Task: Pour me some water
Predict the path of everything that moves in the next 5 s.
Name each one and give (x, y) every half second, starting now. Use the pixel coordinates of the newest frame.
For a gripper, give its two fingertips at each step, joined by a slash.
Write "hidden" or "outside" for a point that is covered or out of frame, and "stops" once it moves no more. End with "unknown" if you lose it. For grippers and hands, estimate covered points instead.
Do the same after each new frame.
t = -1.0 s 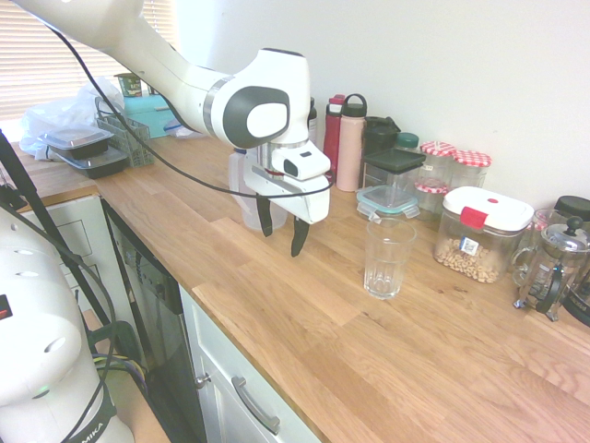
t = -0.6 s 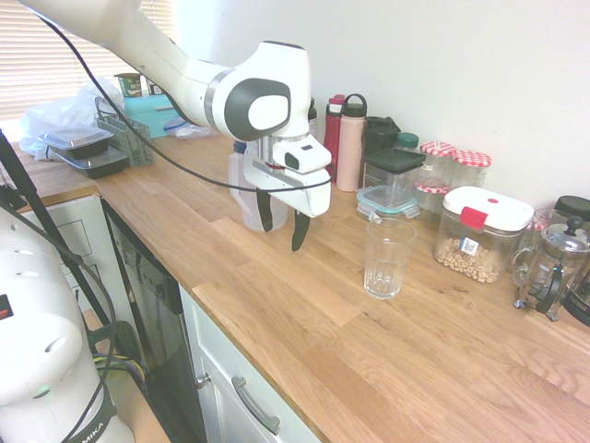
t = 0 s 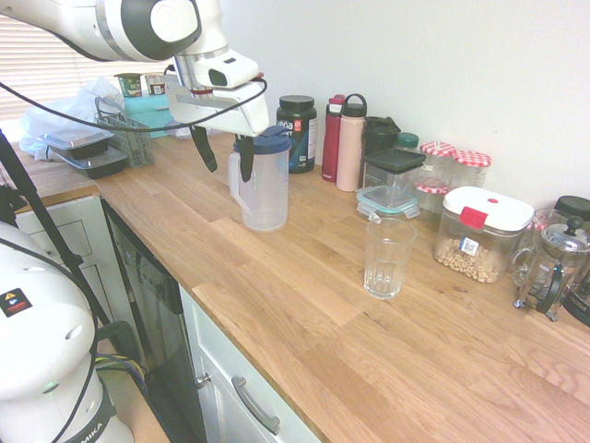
clear plastic pitcher with blue lid: (263, 178) (263, 178) (263, 178) (264, 177) (261, 173) (246, 166) (242, 175) (277, 216) (354, 267) (385, 274) (399, 265)
gripper: (248, 173)/(217, 166) (250, 181)/(221, 174) (262, 178)/(235, 170) (254, 174)/(238, 169) (246, 173)/(242, 172) (226, 161)/(223, 161) (217, 169)/(215, 168) (255, 216)/(252, 215) (341, 280)/(336, 278) (405, 252)/(400, 251) (428, 225)/(423, 226)

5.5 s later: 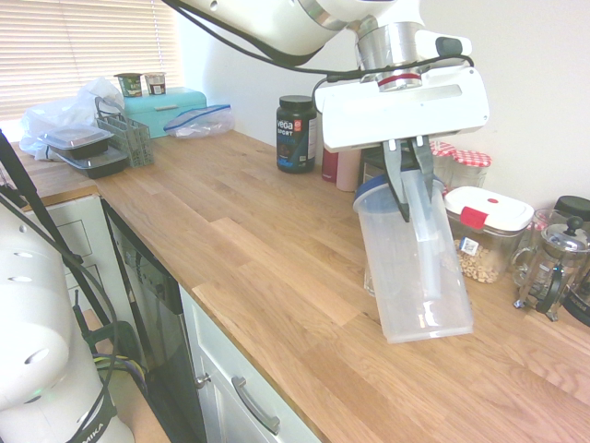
clear plastic pitcher with blue lid: (413, 256) (421, 257) (426, 260) (394, 261) (299, 235) (284, 167) (279, 150) (280, 163) (283, 174) stops
gripper: (418, 209)/(414, 209) (425, 201)/(420, 202) (430, 202)/(425, 203) (405, 214)/(400, 214) (295, 211)/(290, 211) (264, 156)/(262, 155) (260, 144)/(258, 144) (258, 159)/(256, 158) (266, 170)/(264, 169) (270, 172)/(264, 170) (252, 169)/(234, 164)

